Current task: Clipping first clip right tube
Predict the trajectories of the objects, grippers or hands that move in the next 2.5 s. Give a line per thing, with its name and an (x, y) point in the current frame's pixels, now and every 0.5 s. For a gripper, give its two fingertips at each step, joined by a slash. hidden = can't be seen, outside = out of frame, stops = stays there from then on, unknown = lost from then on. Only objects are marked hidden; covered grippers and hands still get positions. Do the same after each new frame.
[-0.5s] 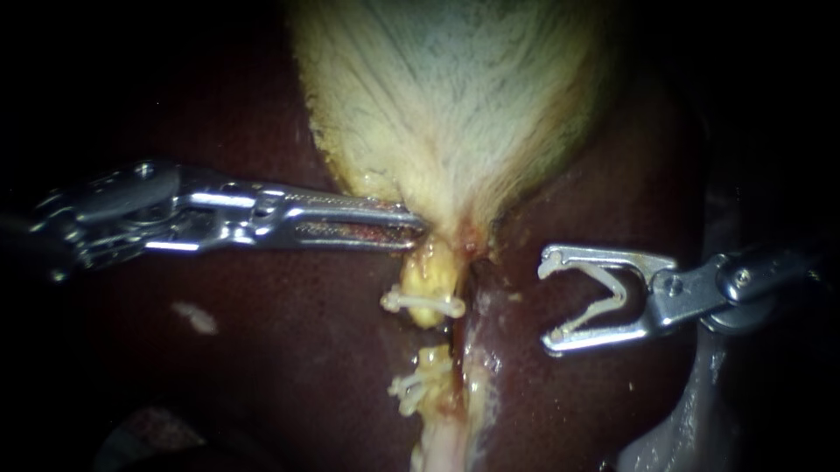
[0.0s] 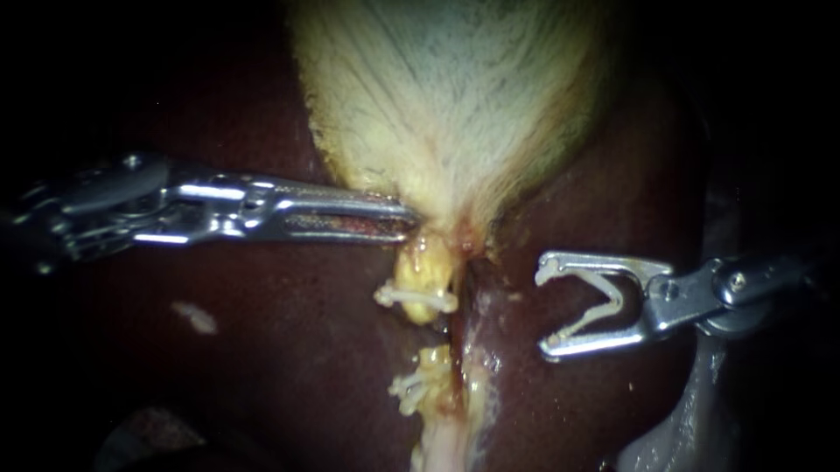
white surgical clip: (584, 304) (543, 321) (502, 339) (471, 347) (456, 376) (458, 389)
left gripper: (417, 215)/(408, 237) (395, 203)/(386, 227) (373, 190)/(364, 217) stops
right gripper: (539, 262)/(542, 353) (499, 283)/(503, 368) (459, 304)/(464, 384) (430, 313)/(436, 389) (412, 344)/(422, 418) (415, 358)/(421, 430)

